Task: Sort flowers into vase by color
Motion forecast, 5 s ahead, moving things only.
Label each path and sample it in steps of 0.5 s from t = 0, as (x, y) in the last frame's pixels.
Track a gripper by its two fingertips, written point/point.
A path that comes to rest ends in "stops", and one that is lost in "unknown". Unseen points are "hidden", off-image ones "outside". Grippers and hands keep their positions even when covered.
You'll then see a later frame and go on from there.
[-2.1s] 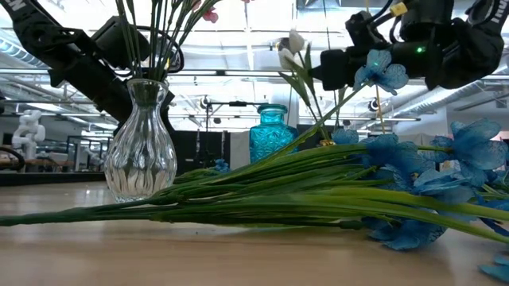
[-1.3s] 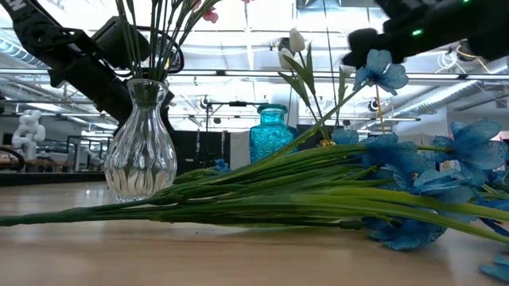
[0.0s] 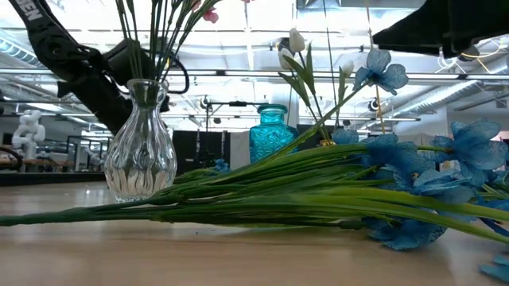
small blue flower bunch: (202, 172) (202, 172) (203, 172) (212, 134) (211, 64) hidden hidden hidden hidden hidden hidden
robot's left gripper: (162, 163)/(173, 165) (163, 177)/(173, 183) (169, 182)/(172, 183) (185, 159)/(185, 159) (204, 73)/(205, 73) (191, 22)/(191, 21) outside outside outside outside outside
robot's right gripper: (374, 41)/(379, 46) (352, 56)/(355, 59) (340, 61)/(343, 63) (339, 61)/(343, 63) (338, 46)/(340, 52) outside outside outside outside outside outside

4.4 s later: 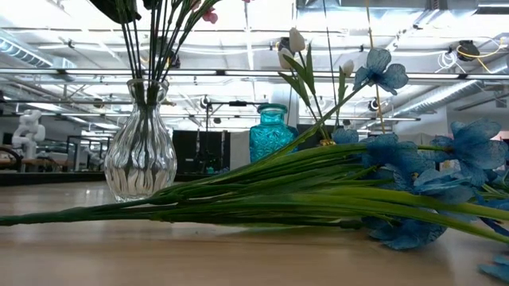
robot's right gripper: outside outside outside outside outside outside outside outside outside outside outside/(224, 2)

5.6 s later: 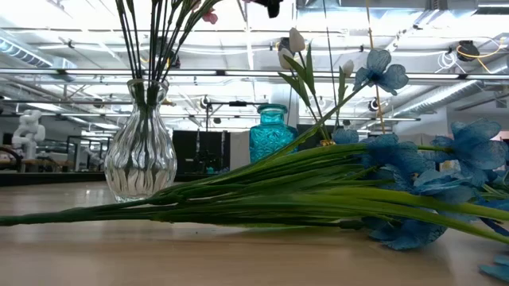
small blue flower bunch: (239, 5) (244, 4) (247, 4) (247, 4) (246, 4) (246, 5) hidden (208, 12) (217, 19) (228, 27) (238, 30)
robot's left gripper: outside outside outside outside outside outside outside outside (216, 13)/(215, 11) (235, 44)/(234, 41) (248, 45)/(248, 42)
robot's right gripper: outside outside outside outside outside outside outside outside outside outside outside/(344, 4)

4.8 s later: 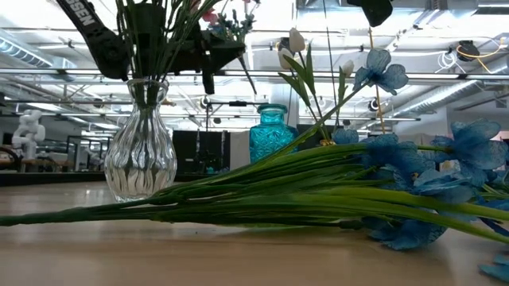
small blue flower bunch: (235, 32) (241, 26) (244, 24) (249, 38) (251, 33) (253, 44) (256, 55) (263, 60) (260, 59) stops
robot's left gripper: (244, 47)/(243, 45) (252, 39)/(251, 36) (255, 36)/(255, 33) (260, 51)/(260, 49) (262, 46)/(261, 44) (262, 58)/(262, 54) (262, 75)/(260, 64) (251, 83)/(249, 68) (216, 87)/(217, 75) (189, 79)/(192, 65) (183, 81)/(186, 67)
robot's right gripper: outside outside/(344, 4) outside/(344, 4) outside/(343, 2) outside/(343, 2) outside/(341, 4) outside/(341, 4) outside/(342, 7) outside/(342, 6) (369, 13)/(364, 28) (450, 49)/(449, 70)

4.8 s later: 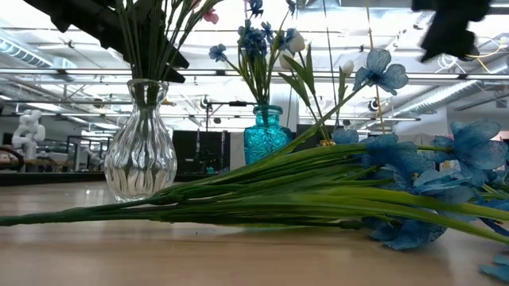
blue flower bunch: (471, 176) (471, 176) (471, 176) (471, 176) (471, 176) (471, 176) (438, 132) (418, 106) hidden hidden hidden
robot's left gripper: (184, 80)/(187, 65) (177, 89)/(180, 72) (169, 91)/(170, 73) (168, 89)/(167, 71) (168, 90)/(168, 71) (165, 92)/(165, 75) (164, 91)/(163, 73) (165, 91)/(162, 73) (161, 79)/(159, 58) (159, 54)/(157, 32) (157, 32)/(154, 10)
robot's right gripper: (420, 46)/(419, 60) (476, 81)/(486, 109) outside (507, 181)/outside (502, 199)/outside (484, 213)/outside outside (439, 41)/(439, 42) outside outside outside

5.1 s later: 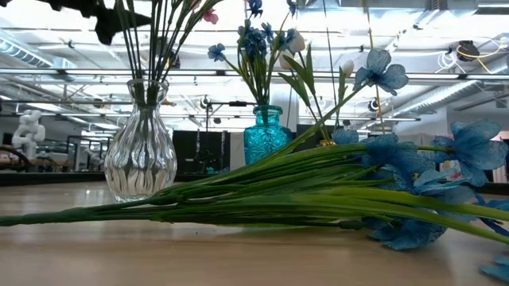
robot's left gripper: (155, 23)/(153, 1) outside outside outside outside outside outside outside outside outside outside

